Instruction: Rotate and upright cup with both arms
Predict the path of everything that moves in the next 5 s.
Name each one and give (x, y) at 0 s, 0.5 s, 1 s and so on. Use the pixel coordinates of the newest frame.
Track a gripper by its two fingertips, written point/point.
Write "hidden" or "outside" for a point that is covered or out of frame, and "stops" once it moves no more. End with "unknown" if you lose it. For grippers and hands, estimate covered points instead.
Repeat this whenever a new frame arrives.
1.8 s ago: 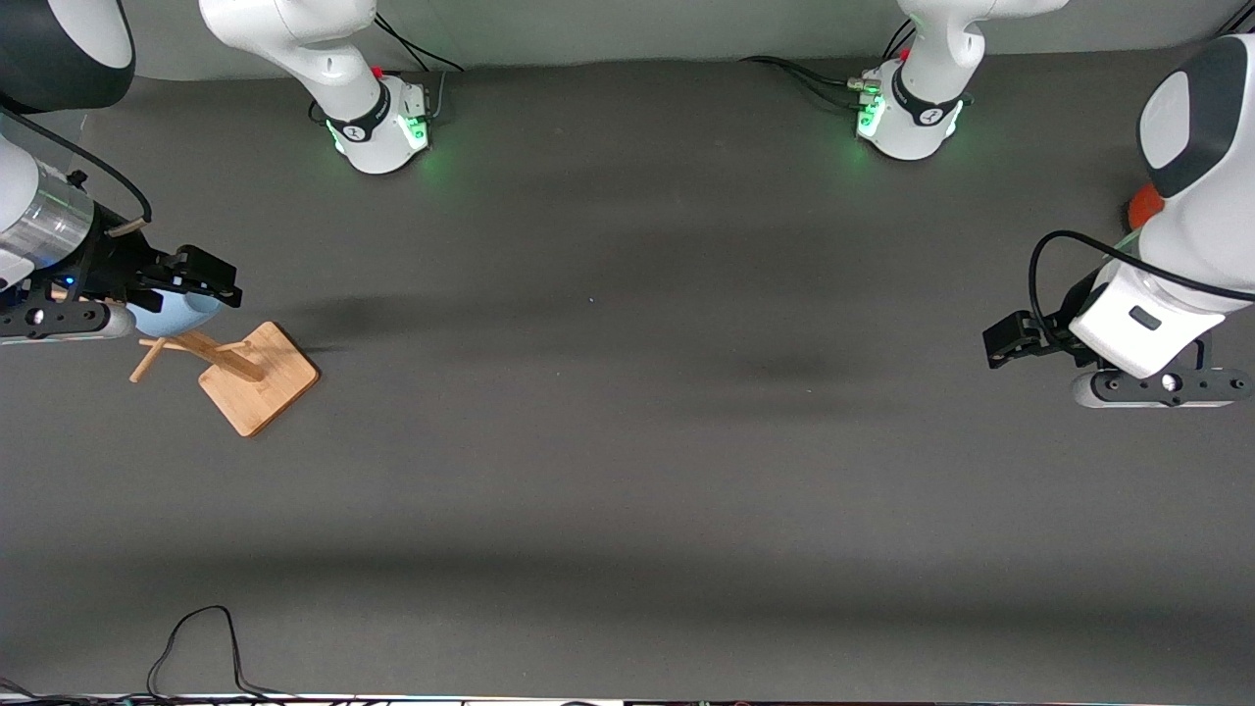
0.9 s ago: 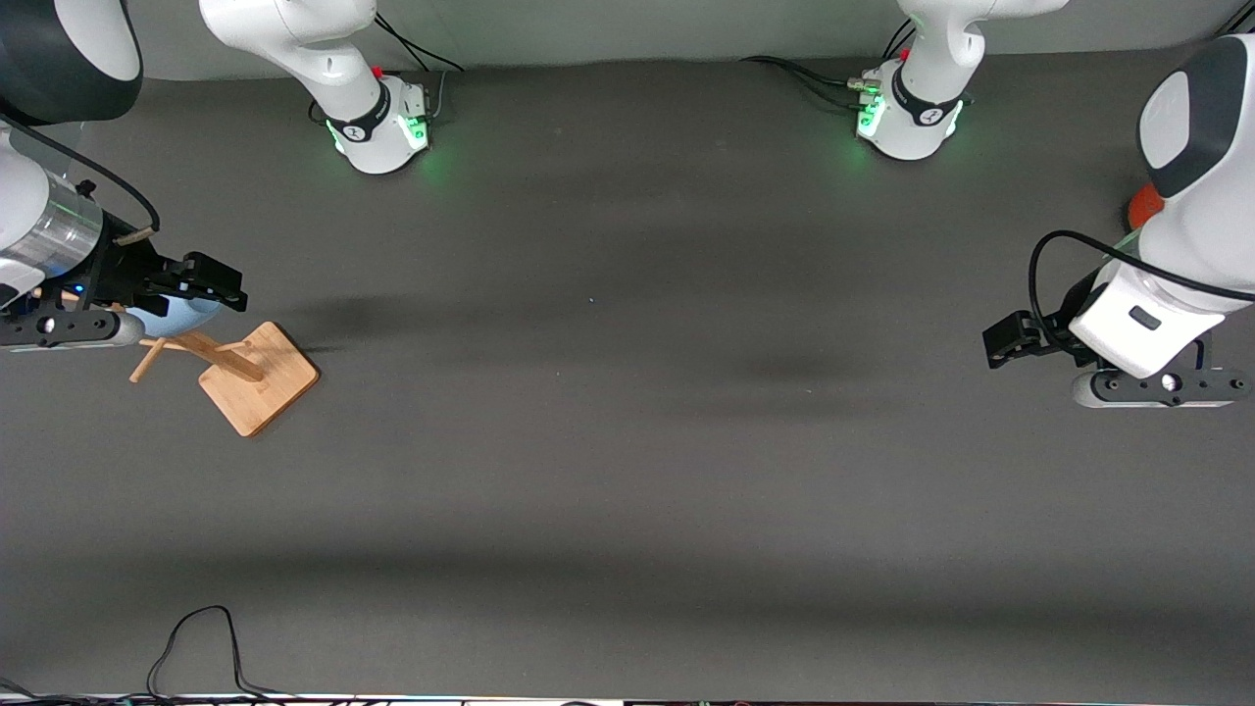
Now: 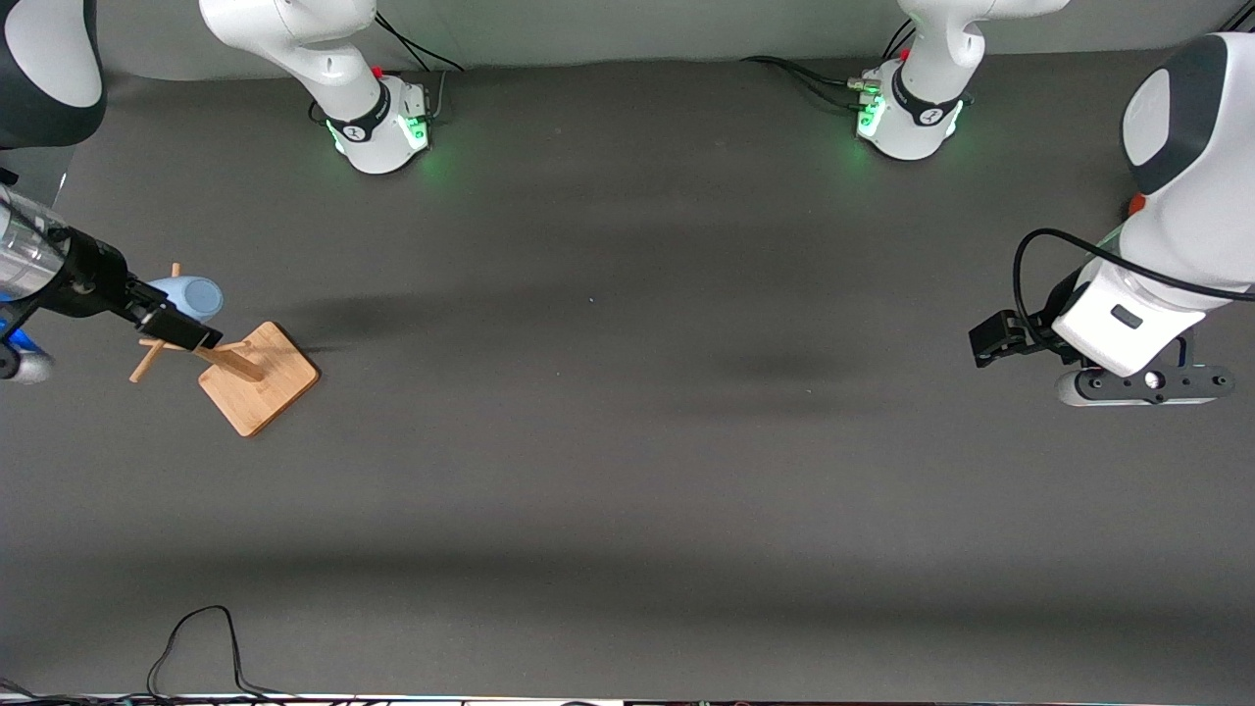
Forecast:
light blue cup: (175, 304) (175, 304) (175, 304) (175, 304) (175, 305) (175, 309) (179, 309) (192, 306) (228, 301) (315, 310) (456, 365)
robot's left gripper: (980, 360)/(1060, 357) (981, 359)/(1060, 356) (971, 345)/(1050, 343) (926, 299)/(1005, 303) (943, 303)/(1024, 304) (950, 308)/(1032, 309) (948, 342)/(1027, 342) (952, 349)/(1031, 349) (971, 339)/(1050, 336) (969, 332)/(1048, 330) (967, 327)/(1045, 325)
robot's right gripper: (165, 302)/(215, 339) (136, 275)/(164, 332) (143, 275)/(162, 336) (157, 260)/(180, 321) (181, 272)/(205, 330) (206, 283)/(224, 324) (204, 284)/(222, 325) (202, 283)/(222, 325) (248, 268)/(272, 310) (352, 257)/(386, 287) (461, 338)/(500, 352)

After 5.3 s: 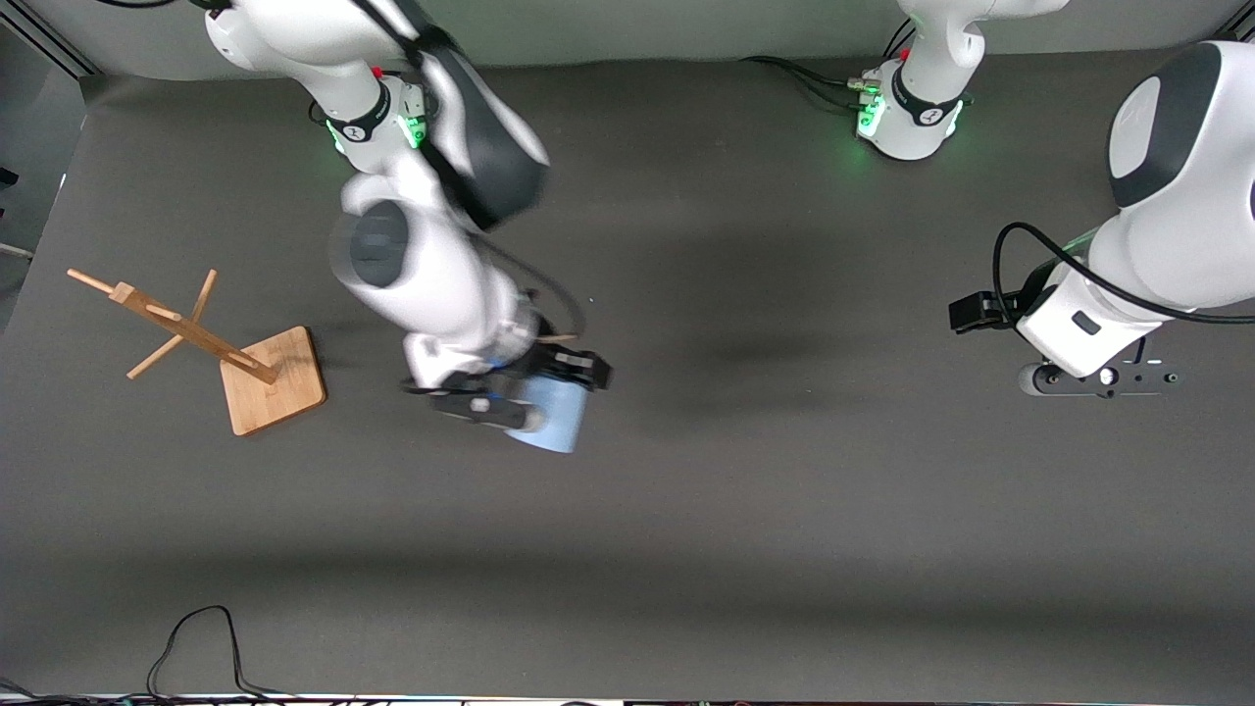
light blue cup: (551, 408) (632, 400) (696, 391) (711, 379) (718, 370) (707, 368) (707, 367) (720, 365) (726, 368) stops
robot's left gripper: (961, 326)/(1039, 323) (958, 319)/(1036, 317) (961, 316)/(1039, 313) (962, 315)/(1040, 313) (951, 308)/(1027, 307) (899, 320)/(964, 320) (807, 386)/(861, 365) (724, 418)/(770, 395) (739, 413)/(785, 390) (737, 383)/(774, 365) (750, 376)/(753, 374)
robot's right gripper: (552, 378)/(593, 386) (616, 406)/(654, 410) (698, 365)/(731, 367) (708, 355)/(747, 353) (678, 375)/(730, 367) (601, 384)/(659, 374) (478, 392)/(542, 385) (281, 361)/(349, 363) (175, 322)/(250, 325) (149, 310)/(225, 314) (142, 284)/(214, 285)

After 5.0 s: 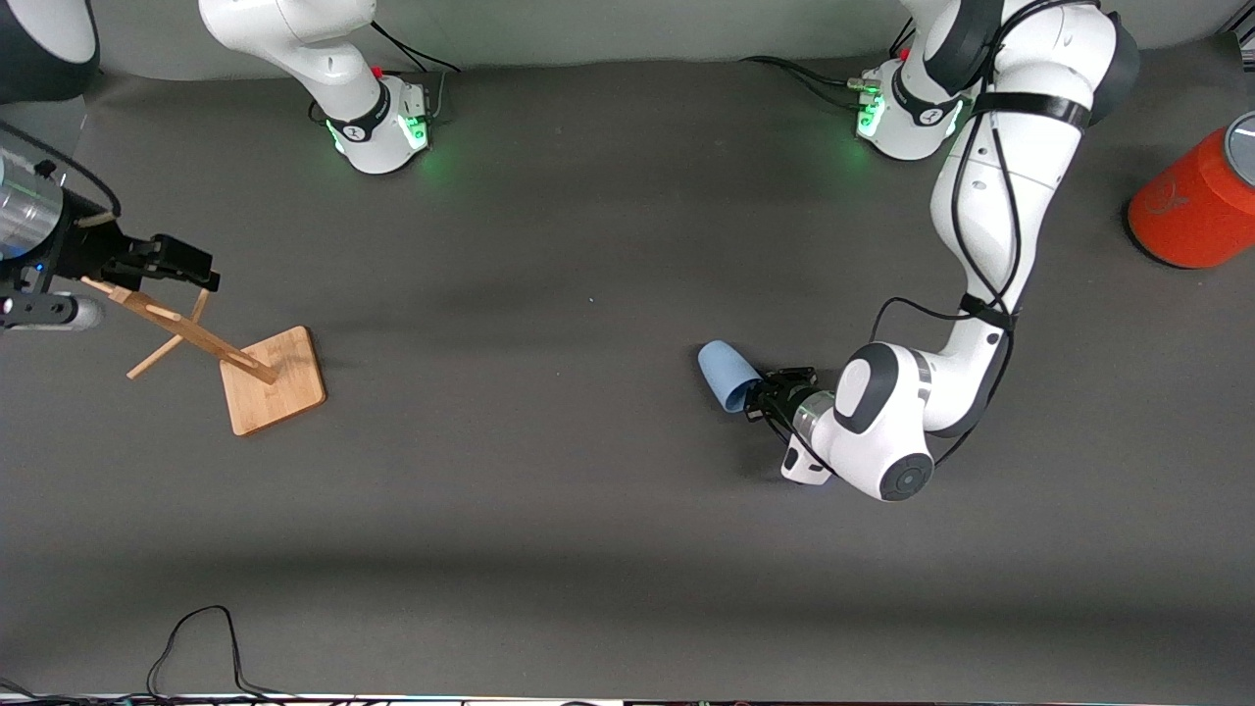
light blue cup: (730, 377) (716, 388) (702, 399) (688, 397) (674, 376) stops
robot's left gripper: (750, 376)/(754, 373) (741, 392)/(745, 391) (724, 427)/(728, 427) (703, 392)/(707, 392) (694, 377)/(698, 376) (681, 380)/(701, 375) (661, 390)/(717, 374) (709, 401)/(774, 388) (834, 410)/(907, 400) (961, 369)/(1038, 349) (1060, 304)/(1136, 286)
robot's right gripper: (141, 285)/(213, 286) (152, 277)/(225, 271) (147, 316)/(222, 307) (134, 322)/(210, 314) (127, 316)/(200, 310) (147, 314)/(220, 306) stops

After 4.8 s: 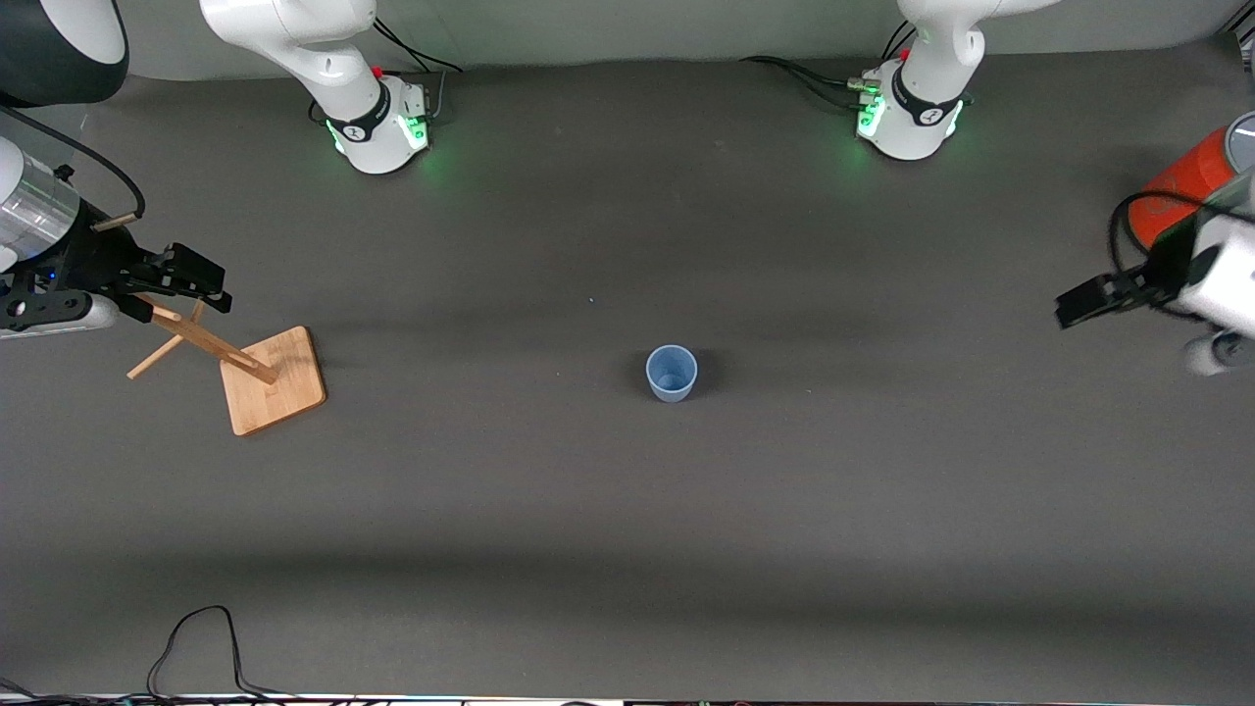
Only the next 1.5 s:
robot's left gripper: (1056, 325)/(1137, 307) (1040, 285)/(1115, 271) (1049, 249)/(1130, 237) (1056, 250)/(1140, 238)

